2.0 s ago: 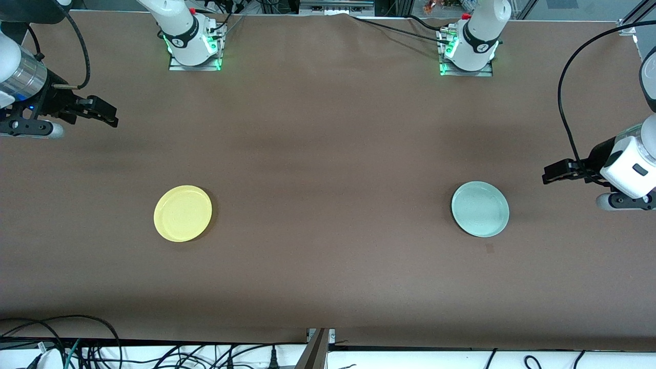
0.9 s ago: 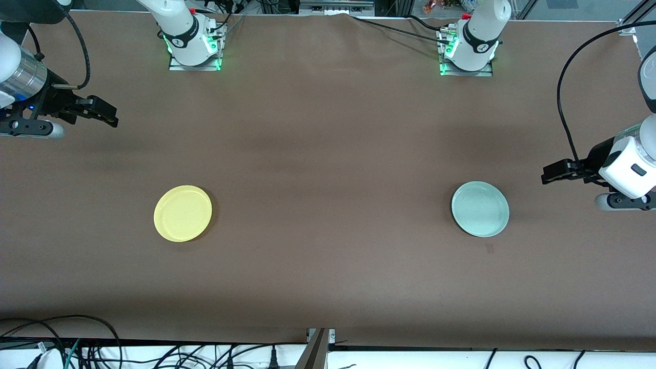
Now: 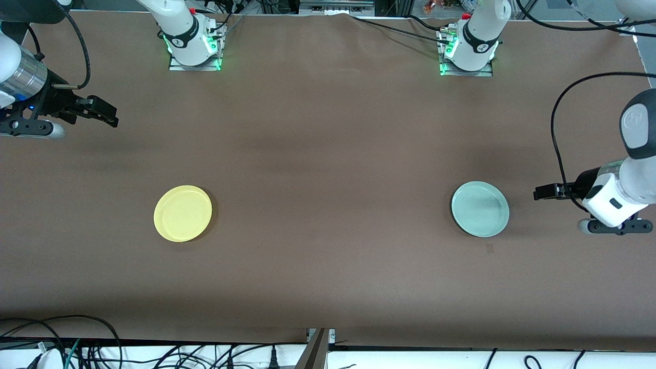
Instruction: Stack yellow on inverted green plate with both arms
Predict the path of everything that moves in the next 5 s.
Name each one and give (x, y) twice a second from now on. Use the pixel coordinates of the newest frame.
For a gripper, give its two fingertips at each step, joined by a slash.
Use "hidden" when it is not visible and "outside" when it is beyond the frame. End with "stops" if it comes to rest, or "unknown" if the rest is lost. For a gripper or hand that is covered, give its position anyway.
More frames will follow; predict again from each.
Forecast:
pale green plate: (480, 209) (480, 209) (480, 209) (480, 209) (480, 209) (480, 209) (480, 209) (474, 205) (453, 221) (429, 235) (413, 254)
robot's left gripper: (536, 195)/(571, 195) (528, 213)/(556, 215) (509, 210)/(535, 212) (501, 205)/(526, 207) (494, 202)/(518, 203) (493, 202)/(514, 204) (495, 203)/(507, 203) (500, 204)/(500, 205) (480, 225)/(481, 226) (459, 243)/(460, 243) (439, 260)/(440, 261)

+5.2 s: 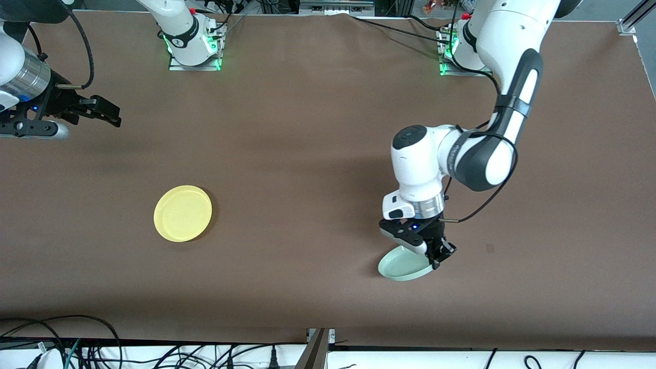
pale green plate: (408, 261) (389, 255) (366, 237) (350, 221) (342, 212) stops
robot's left gripper: (434, 266)/(435, 266) (406, 261)/(406, 261) (370, 230)/(370, 230) (351, 213)/(351, 212) (332, 193)/(339, 192) (321, 177)/(335, 178) (329, 184)/(354, 185) (385, 210)/(420, 204) (494, 213)/(533, 207) (560, 170)/(601, 171) (551, 159)/(591, 163)
robot's right gripper: (79, 121)/(117, 123) (81, 116)/(119, 119) (81, 113)/(119, 116) (85, 115)/(124, 117) (85, 115)/(124, 117) (87, 116)/(126, 117) (86, 116)/(125, 117) (89, 125)/(127, 127) (102, 168)/(134, 172) (129, 198)/(152, 203) (151, 200)/(163, 203)

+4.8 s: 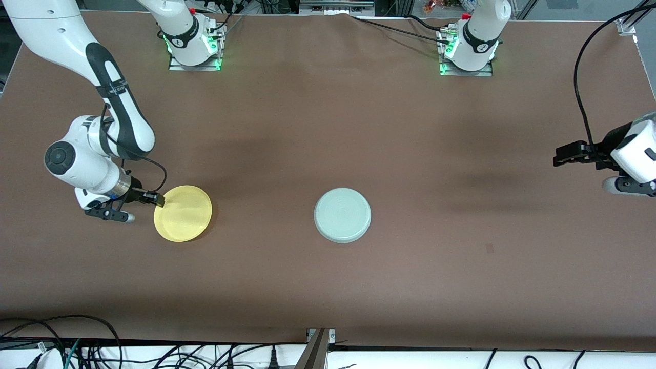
yellow plate: (182, 213) (182, 213) (218, 209) (254, 205) (306, 201) (341, 203) (344, 209) stops
robot's right gripper: (144, 201)/(161, 204) (158, 203)/(165, 204) (165, 204)/(165, 204) (202, 200)/(202, 200) (288, 184)/(289, 184) (311, 195)/(312, 196) (316, 202)/(317, 202) (314, 202)/(317, 203) (287, 204)/(310, 208) (206, 185)/(239, 191) (107, 155)/(143, 160)

